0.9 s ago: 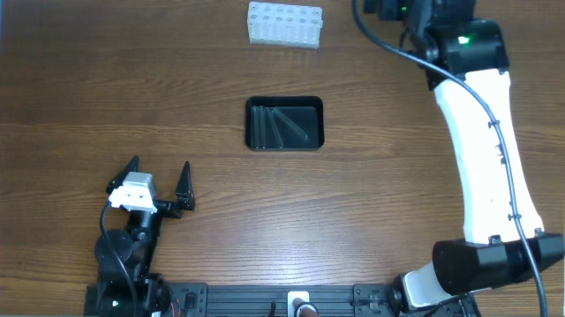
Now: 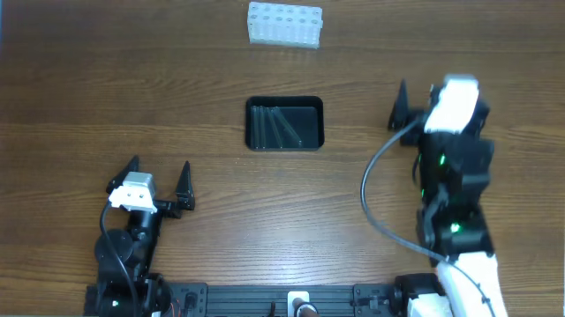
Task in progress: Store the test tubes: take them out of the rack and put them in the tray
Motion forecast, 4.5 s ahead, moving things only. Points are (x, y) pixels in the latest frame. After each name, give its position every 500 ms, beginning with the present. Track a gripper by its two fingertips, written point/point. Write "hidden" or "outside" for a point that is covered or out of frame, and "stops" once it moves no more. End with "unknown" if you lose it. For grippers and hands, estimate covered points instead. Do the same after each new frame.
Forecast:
robot's right gripper: (405, 87)/(462, 88) (410, 141)/(462, 148) (410, 150)/(462, 157) (406, 158)/(456, 164) stops

